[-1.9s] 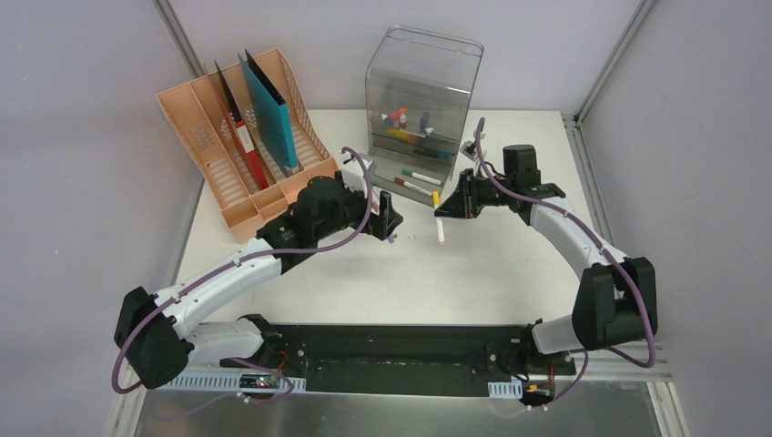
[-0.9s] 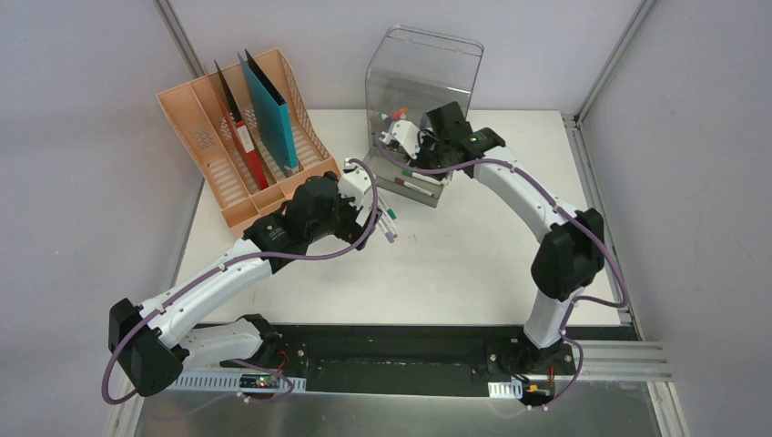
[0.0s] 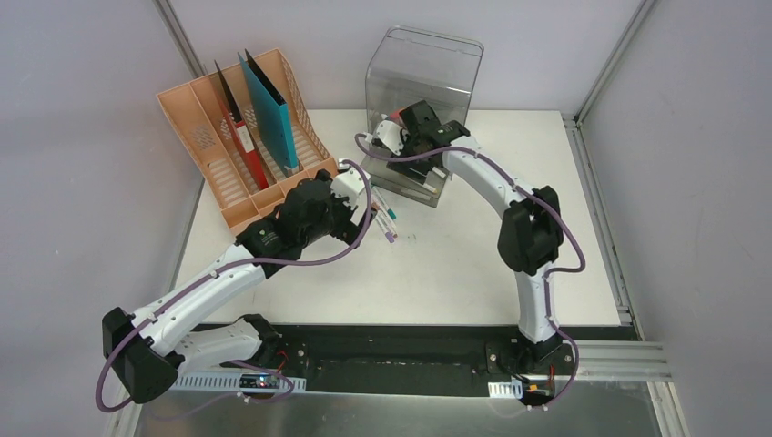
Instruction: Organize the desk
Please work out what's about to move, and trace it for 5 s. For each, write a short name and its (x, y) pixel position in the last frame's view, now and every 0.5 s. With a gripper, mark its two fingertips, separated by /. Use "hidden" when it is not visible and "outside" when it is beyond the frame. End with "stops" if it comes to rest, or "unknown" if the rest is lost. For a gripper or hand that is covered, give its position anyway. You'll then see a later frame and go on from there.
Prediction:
robot's left gripper: (339, 197)/(369, 222) (342, 195)/(371, 221) (341, 194)/(371, 219) (349, 199)/(377, 223) (352, 217)/(385, 218) (358, 222)/(378, 216) (366, 222)/(382, 218) (371, 223)/(382, 221) (373, 225)/(383, 223) (373, 227)/(380, 226) (371, 230)/(373, 230)
robot's right gripper: (415, 176)/(424, 155) (457, 207)/(469, 182) (491, 223)/(506, 206) (497, 221)/(513, 203) (496, 222)/(513, 205) (495, 224)/(512, 207) (495, 224)/(511, 209) (494, 224)/(510, 209) (494, 225)/(509, 210) stops

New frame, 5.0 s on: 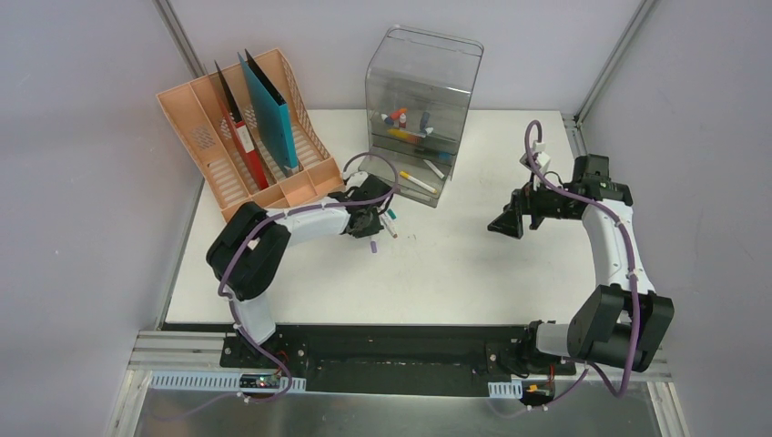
purple-capped marker: (370, 232) (374, 236) (393, 218) (413, 203) (431, 191) (438, 193) (441, 195) (443, 198) (445, 203) (454, 206) (456, 203)
robot's left gripper: (371, 231)/(372, 230) (372, 233)/(374, 233) (395, 215)/(396, 215) (413, 199)/(414, 199) (431, 189)/(432, 189) (438, 193)/(440, 193) (443, 195)/(444, 195) (444, 196)/(448, 196) (416, 201)/(441, 212) (370, 199)/(401, 219) (336, 190)/(366, 209)
robot's right gripper: (488, 226)/(502, 210) (473, 225)/(481, 209) (462, 219)/(468, 207) (452, 216)/(457, 207) (444, 220)/(448, 211) (439, 221)/(443, 213) (436, 220)/(439, 216) (436, 220)/(437, 219) (440, 226)/(440, 226) (450, 227)/(450, 225) (457, 225)/(458, 223)

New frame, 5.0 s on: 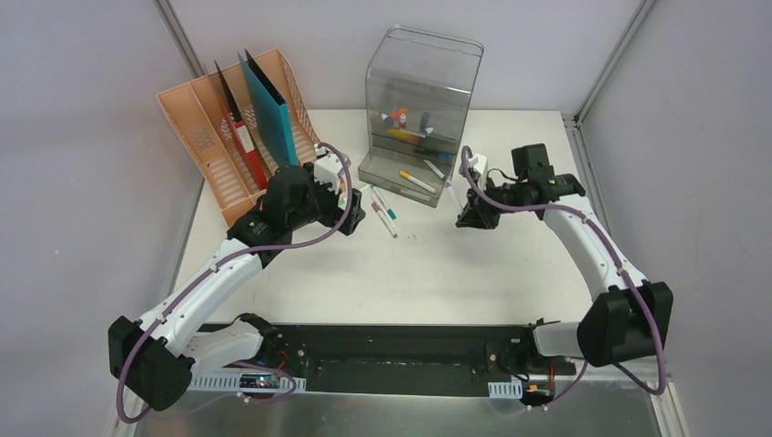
purple-capped marker: (456, 203) (427, 166) (418, 177) (417, 185) (417, 191) stops
robot's left gripper: (335, 192)/(365, 211) (333, 193)/(363, 214) (331, 193)/(361, 214) (330, 192)/(360, 213) (330, 192)/(360, 214) (331, 192)/(361, 214) (332, 194)/(362, 215) (346, 203)/(374, 219) (365, 225)/(390, 222) (376, 218)/(400, 214) (377, 225)/(394, 222)
robot's right gripper: (457, 222)/(457, 220) (437, 180)/(438, 178) (434, 184)/(435, 182) (433, 179)/(435, 176) (430, 180)/(435, 173) (422, 187)/(426, 181) (435, 208)/(437, 202) (464, 199)/(467, 195) stops

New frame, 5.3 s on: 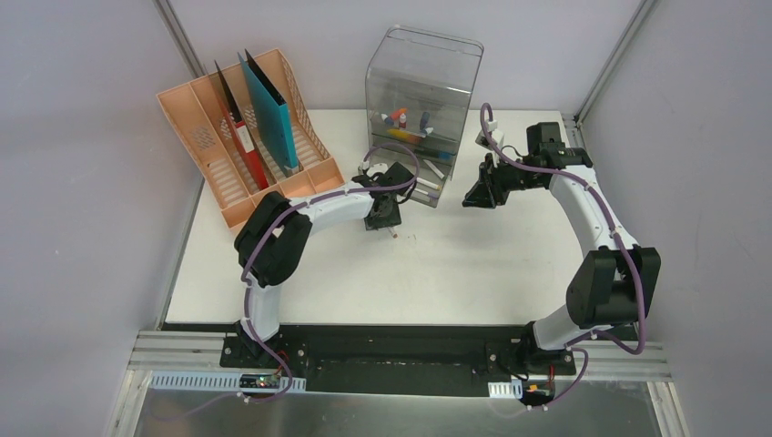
brown-capped marker: (385, 220) (383, 220) (381, 220) (368, 226) (371, 224) (390, 212) (409, 205) (417, 209) (418, 209) (420, 210) (426, 213)
robot's left gripper: (379, 226)/(391, 224) (380, 227)/(388, 226) (379, 229)/(380, 229) (363, 236)/(365, 236) (370, 234)/(371, 235) (389, 221)/(391, 222) (409, 213)/(411, 213) (418, 216)/(419, 216) (419, 215)/(420, 215) (403, 217)/(419, 223) (375, 212)/(399, 221)
robot's right gripper: (463, 203)/(465, 199) (463, 203)/(465, 199) (463, 203)/(465, 199) (460, 204)/(462, 200) (443, 212)/(444, 209) (430, 212)/(431, 210) (423, 200)/(424, 199) (414, 204)/(414, 204) (410, 207)/(410, 207) (410, 210)/(410, 210) (413, 213)/(414, 213)

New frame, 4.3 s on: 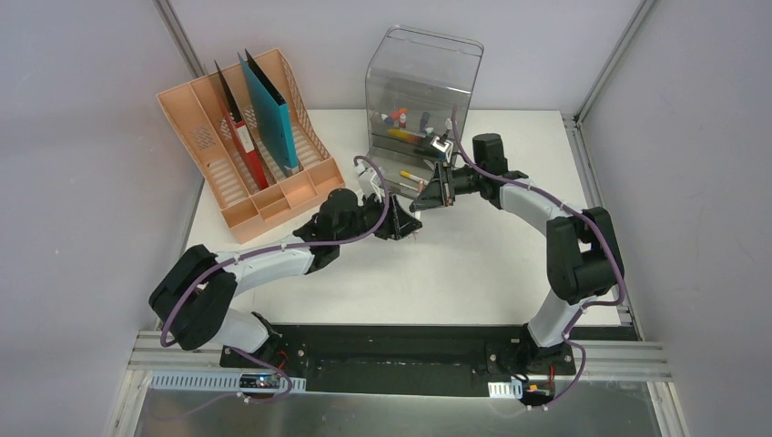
brown-capped marker: (419, 209) (424, 212) (430, 215) hidden hidden hidden (417, 174) (417, 179) (413, 184) stops
robot's left gripper: (410, 219)/(422, 222) (383, 210)/(405, 219) (361, 215)/(389, 226) (352, 218)/(381, 228) (346, 221)/(375, 231) (341, 223)/(370, 232) (338, 224)/(367, 233) (337, 224)/(366, 233) (336, 224)/(366, 233) (338, 226)/(367, 234) (356, 224)/(384, 228)
robot's right gripper: (410, 208)/(410, 208) (412, 213)/(413, 213) (418, 218)/(419, 217) (433, 208)/(434, 206) (431, 172)/(432, 169) (422, 168)/(423, 166) (422, 171)/(423, 169) (420, 173)/(423, 166) (416, 178)/(420, 172) (429, 188)/(433, 181) (466, 194)/(470, 189)

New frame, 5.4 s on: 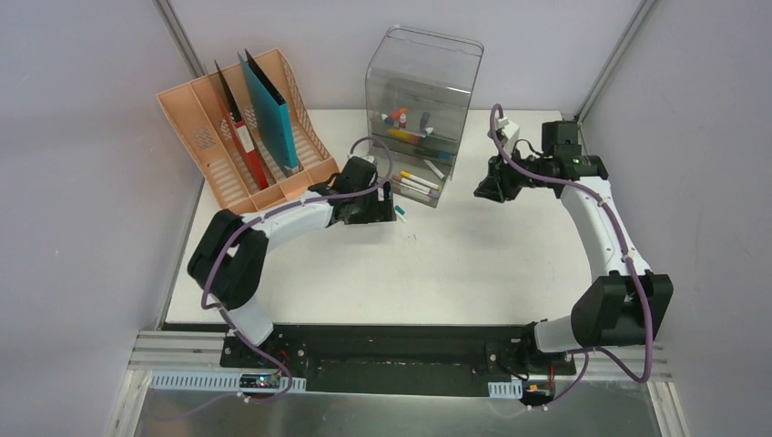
thin white pen: (391, 206) (391, 206) (391, 206) (391, 206) (391, 206) (390, 206) (388, 207) (382, 211) (373, 214) (366, 216) (357, 226)
robot's left gripper: (368, 218)/(396, 217) (368, 217)/(392, 213) (372, 213)/(394, 207) (371, 215)/(391, 209) (370, 216)/(390, 210) (373, 212)/(393, 206) (373, 213)/(393, 206) (375, 215)/(387, 211) (363, 218)/(373, 218) (364, 220)/(367, 220) (362, 224)/(364, 224)

